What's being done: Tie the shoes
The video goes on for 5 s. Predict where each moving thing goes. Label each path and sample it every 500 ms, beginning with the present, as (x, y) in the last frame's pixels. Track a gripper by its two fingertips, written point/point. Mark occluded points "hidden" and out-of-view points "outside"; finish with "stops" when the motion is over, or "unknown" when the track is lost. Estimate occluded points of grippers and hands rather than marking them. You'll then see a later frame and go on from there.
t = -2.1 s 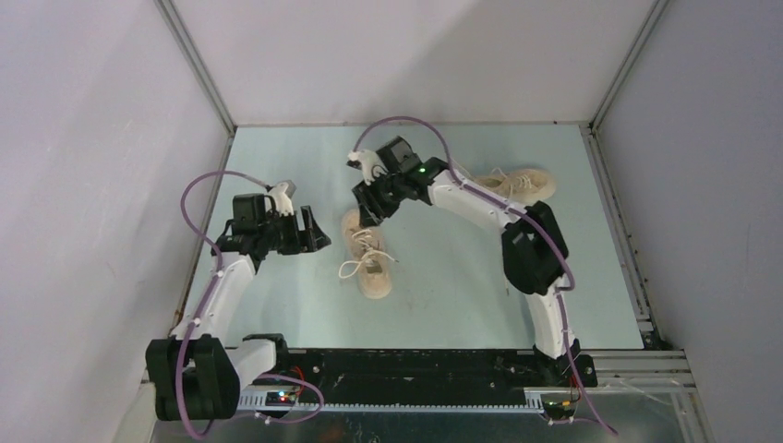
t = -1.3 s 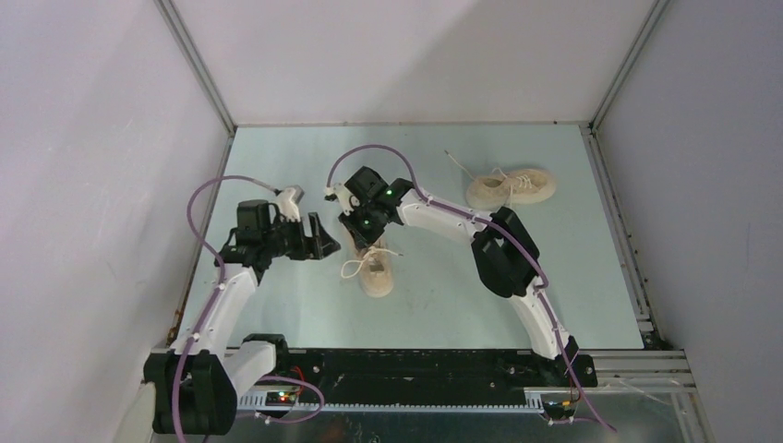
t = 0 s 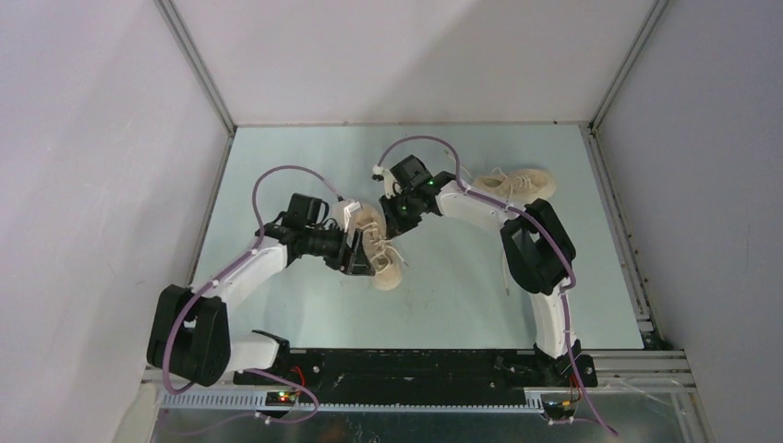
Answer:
robot's left gripper: (360, 265)/(374, 272) (370, 234)/(378, 233) (377, 237)/(382, 236) (383, 237)/(383, 237) (364, 218)/(364, 218) (350, 217)/(360, 218) (387, 242)/(393, 255) (389, 242)/(396, 255) (391, 244)/(398, 255) (389, 257)/(394, 265) (379, 255)/(379, 255)

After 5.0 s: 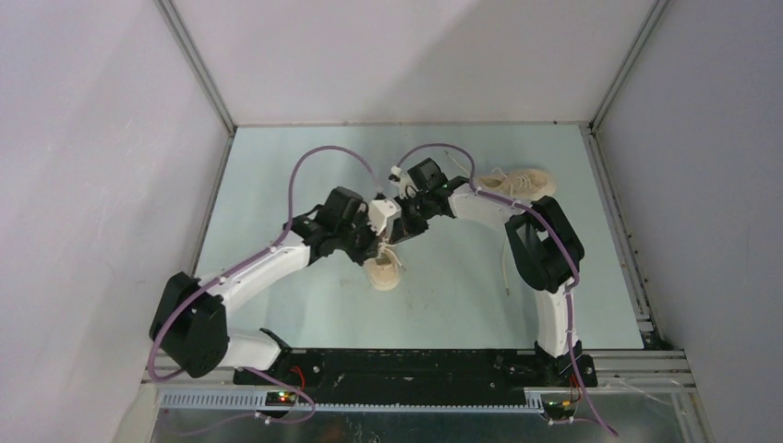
beige lace-up shoe: (376, 247) (376, 247) (376, 247) (375, 247) (366, 243) (341, 223) stops
beige lace-up shoe: (510, 188) (510, 188) (510, 188) (510, 188) (510, 188) (510, 188) (510, 188) (510, 188) (504, 196) (451, 259) (435, 284)
robot's left gripper: (377, 254)/(377, 254) (346, 262)/(346, 262) (346, 261)/(347, 262) (327, 234)/(351, 253) (283, 216)/(315, 227) (273, 229)/(305, 237) (288, 237)/(315, 240) (291, 235)/(316, 238) (293, 235)/(316, 237) (302, 236)/(322, 237) (312, 237)/(330, 239)
robot's right gripper: (392, 242)/(392, 242) (393, 245)/(393, 245) (394, 245)/(394, 245) (404, 228)/(419, 219) (393, 300)/(401, 279) (351, 252)/(359, 229) (454, 181)/(468, 171) (466, 183)/(479, 177) (475, 189)/(475, 189) (428, 281)/(428, 281) (445, 313)/(443, 300)

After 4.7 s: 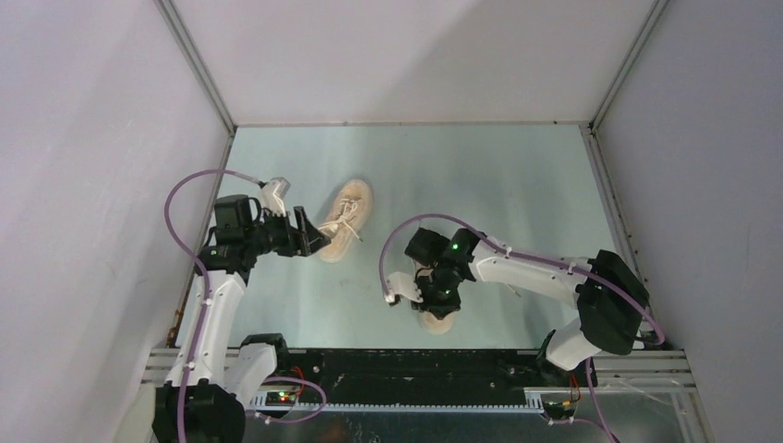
robot's left gripper: (310, 238)/(329, 239) (310, 237)/(330, 239) (309, 242)/(328, 242) (317, 244)/(335, 246) (384, 200)/(400, 215) (429, 203)/(441, 218) (435, 207)/(447, 218) (447, 218)/(449, 220) (446, 231)/(446, 231) (421, 253)/(421, 253) (421, 252)/(421, 252)
robot's right gripper: (439, 316)/(439, 316) (418, 265)/(423, 251) (411, 234)/(419, 231) (410, 229)/(410, 229) (413, 174)/(413, 174) (426, 174)/(426, 174) (432, 169)/(432, 169) (437, 169)/(437, 169) (442, 180)/(449, 181) (460, 299)/(461, 291) (449, 317)/(447, 305)

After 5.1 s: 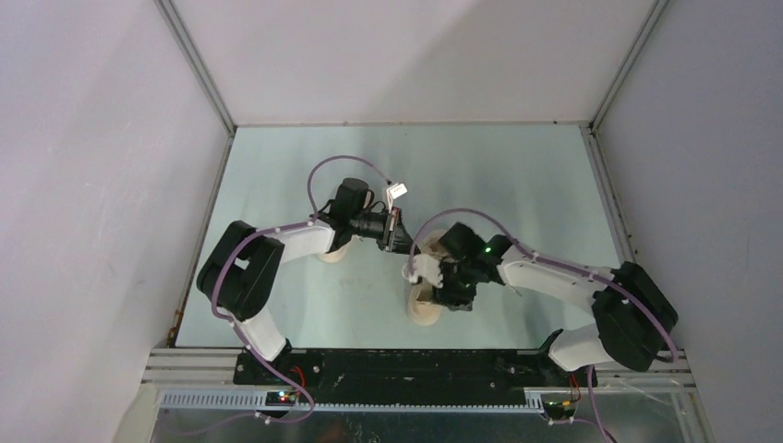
robot's left gripper: (420, 252)/(420, 252) (420, 250)/(420, 250) (421, 255)/(421, 255) (424, 255)/(424, 255) (434, 246)/(434, 247) (437, 241)/(438, 242) (443, 250)/(444, 251) (453, 245)/(453, 247) (450, 251)/(450, 251) (434, 244)/(434, 244) (418, 239)/(418, 239)
robot's right gripper: (451, 308)/(451, 288) (493, 257)/(514, 247) (496, 283)/(506, 269) (497, 273)/(497, 273) (471, 218)/(471, 218) (456, 212)/(456, 212) (452, 198)/(452, 198) (454, 191)/(454, 191) (460, 193)/(469, 184) (546, 124)/(565, 123) (449, 227)/(460, 216)

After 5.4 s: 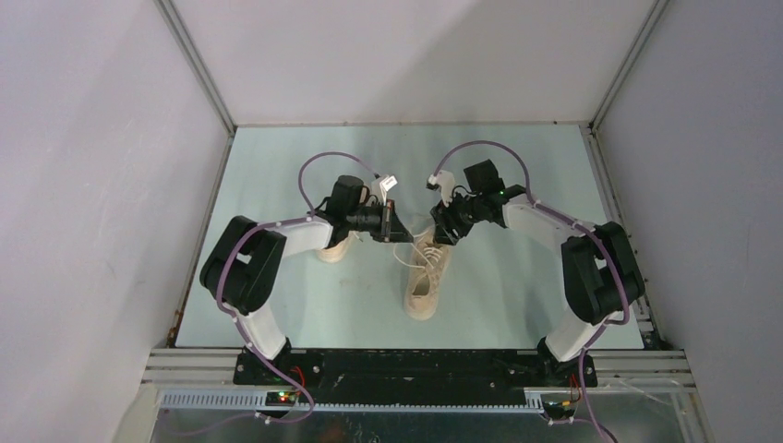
robot's right gripper: (434, 240)/(442, 229) (433, 236)/(439, 228) (432, 231)/(432, 231) (426, 225)/(426, 225) (411, 248)/(411, 248) (407, 250)/(407, 250) (419, 249)/(416, 243) (432, 242)/(430, 225) (427, 246)/(427, 238) (418, 254)/(418, 250) (431, 247)/(431, 242)

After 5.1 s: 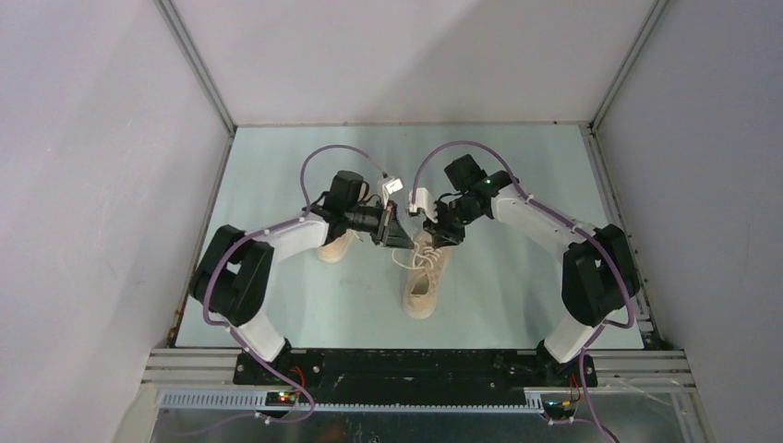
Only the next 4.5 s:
robot's left gripper: (414, 246)/(414, 246) (414, 250)/(414, 250) (413, 251)/(413, 251) (412, 251)/(412, 251) (408, 250)/(411, 253) (398, 241)/(411, 241) (392, 221)/(400, 230) (409, 239)/(408, 253) (417, 246)/(417, 246) (380, 246)/(380, 246)
robot's right gripper: (433, 247)/(432, 242) (427, 253)/(426, 247) (423, 261)/(420, 254) (429, 254)/(429, 254) (462, 257)/(462, 257) (485, 273)/(485, 273) (488, 270)/(488, 270) (486, 268)/(486, 268) (487, 268)/(487, 268) (500, 262)/(500, 262)

